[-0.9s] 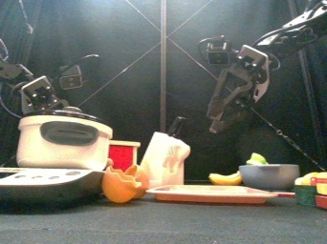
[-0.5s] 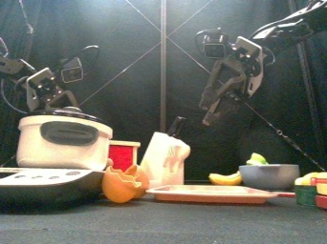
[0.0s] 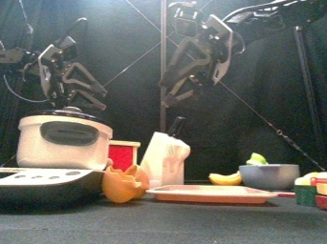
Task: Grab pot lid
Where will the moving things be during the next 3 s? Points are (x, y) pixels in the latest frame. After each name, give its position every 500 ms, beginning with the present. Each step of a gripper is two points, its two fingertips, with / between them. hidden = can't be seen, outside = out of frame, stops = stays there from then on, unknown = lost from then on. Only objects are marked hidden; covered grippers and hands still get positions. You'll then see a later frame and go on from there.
robot's left gripper: (99, 104)/(98, 88) (100, 102)/(101, 87) (94, 109)/(98, 96) stops
robot's right gripper: (176, 76)/(176, 95) (117, 76)/(124, 95) (74, 78)/(89, 98) (68, 85)/(84, 103) (70, 93)/(82, 106) (71, 93)/(83, 105) (74, 88)/(85, 100)

